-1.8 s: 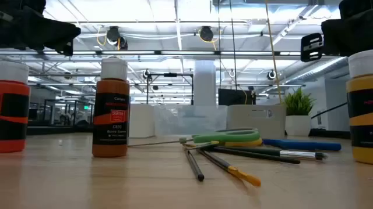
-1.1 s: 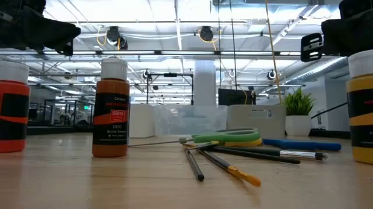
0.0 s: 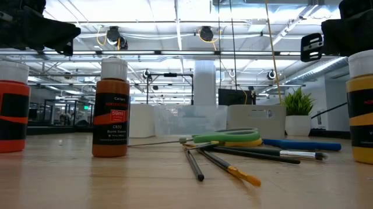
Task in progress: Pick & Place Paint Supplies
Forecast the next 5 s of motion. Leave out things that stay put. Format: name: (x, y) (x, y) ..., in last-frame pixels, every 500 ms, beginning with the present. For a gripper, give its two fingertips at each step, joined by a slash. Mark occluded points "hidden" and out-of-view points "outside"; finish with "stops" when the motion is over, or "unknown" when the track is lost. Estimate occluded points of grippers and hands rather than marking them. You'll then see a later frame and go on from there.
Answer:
robot's right gripper: (327, 36)/(327, 36) (327, 36)/(327, 36) (327, 36)/(327, 36) (323, 20)/(323, 20) outside outside outside (245, 38)/(243, 51) (238, 108)/(243, 121) (244, 118)/(251, 128) (238, 131)/(244, 140)

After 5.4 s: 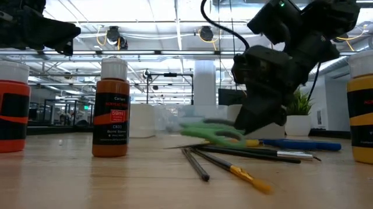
green-handled scissors: (202, 132) (195, 109) (207, 50) (244, 52) (261, 84) (257, 95) (252, 95) hidden hidden hidden hidden
yellow-handled scissors: (221, 143) (213, 143) stops
robot's right gripper: (235, 128)/(238, 132) (223, 97)/(223, 98) (236, 33)/(236, 34) (272, 34)/(273, 34) (283, 63)/(284, 62) (269, 74)/(269, 73) (263, 75)/(264, 74) (261, 88)/(262, 84) (236, 44)/(236, 51) outside/(232, 7) (295, 117)/(291, 116)

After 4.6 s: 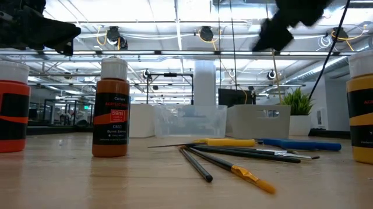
blue-handled scissors: (288, 144) (286, 143) (286, 143) (291, 144) (293, 135) (285, 118) (276, 110) (268, 102) (265, 103) (268, 111) hidden
yellow-handled scissors: (213, 143) (213, 143) (213, 143) (210, 144) (206, 145) stops
orange-bristled paintbrush: (232, 168) (233, 168) (233, 168) (228, 169) (213, 172) (203, 175) stops
thin black paintbrush: (196, 164) (196, 164) (196, 164) (190, 167) (179, 171) (172, 171) stops
black paintbrush with gold ferrule: (241, 154) (241, 154) (241, 154) (233, 154) (223, 154) stops
black paintbrush with silver ferrule: (258, 152) (258, 152) (258, 152) (253, 152) (246, 151) stops
black paintbrush with silver ferrule: (245, 149) (245, 149) (245, 149) (239, 149) (231, 149) stops
robot's right gripper: (257, 28)/(247, 46) (295, 124)/(291, 123) (297, 151)/(292, 145) (323, 155)/(320, 151) (321, 150)/(319, 148) (299, 105)/(298, 106) (270, 65)/(271, 67) (265, 81)/(267, 82) (267, 102)/(270, 103) (268, 109)/(272, 109) (249, 95)/(256, 100)

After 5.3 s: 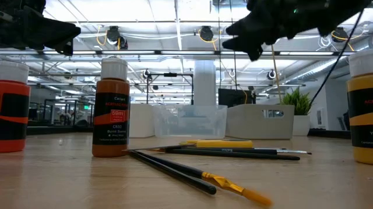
yellow-handled scissors: (206, 145) (205, 145) (202, 144) (198, 144) (208, 142) (211, 141) (211, 141) (210, 134) (218, 108) (225, 77) (238, 64)
brown paint bottle: (111, 109) (111, 109) (108, 112) (86, 129) (50, 135) (59, 136) (84, 136) (94, 136) stops
orange-bristled paintbrush: (203, 175) (207, 175) (212, 174) stops
black paintbrush with silver ferrule: (231, 149) (231, 149) (226, 148) (214, 144) (219, 130) (215, 144) stops
robot's right gripper: (224, 31)/(222, 42) (230, 111)/(218, 109) (232, 152)/(221, 146) (243, 158)/(240, 157) (234, 121)/(234, 121) (224, 77)/(224, 77) (237, 117)/(232, 116) (244, 155)/(241, 152) (248, 146)/(246, 145) (235, 74)/(235, 74) (256, 67)/(256, 67)

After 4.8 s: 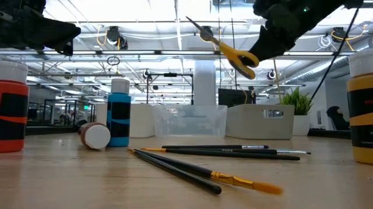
yellow-handled scissors: (230, 53) (252, 81) (261, 99) hidden hidden hidden hidden hidden hidden hidden hidden
yellow paint bottle: (364, 107) (364, 107) (364, 107) (364, 107) (364, 107) (364, 107) (364, 107) (364, 107) (367, 106) (369, 105) (285, 26)
robot's right gripper: (242, 60)/(242, 60) (264, 84)/(265, 84) (273, 103)/(274, 103) (266, 101)/(274, 102) (242, 48)/(244, 58) (353, 37)/(333, 53) outside outside outside/(355, 171) outside/(362, 166) (284, 8)/(270, 24)

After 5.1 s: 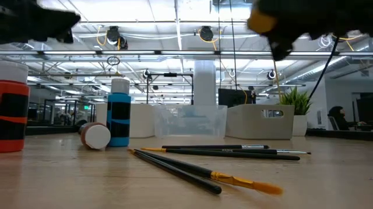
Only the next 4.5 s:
yellow paint bottle: (264, 7) (215, 60) (180, 70) (173, 83) (172, 80) (172, 81) (173, 81) (159, 51) (155, 78) (152, 104)
robot's left gripper: (80, 19)/(75, 16) outside (144, 40)/(143, 37) (170, 62)/(169, 58) (179, 69)/(178, 62) (176, 63)/(175, 57) (178, 62)/(178, 58) (158, 35)/(159, 32) (137, 55)/(141, 54) (145, 92)/(149, 92)
robot's right gripper: (253, 6)/(246, 19) (205, 73)/(204, 78) (171, 86)/(172, 89) (166, 102)/(167, 103) (162, 96)/(164, 98) (163, 98)/(165, 100) (164, 99)/(165, 100) (161, 95)/(164, 98) (158, 89)/(162, 94) (158, 89)/(162, 94)

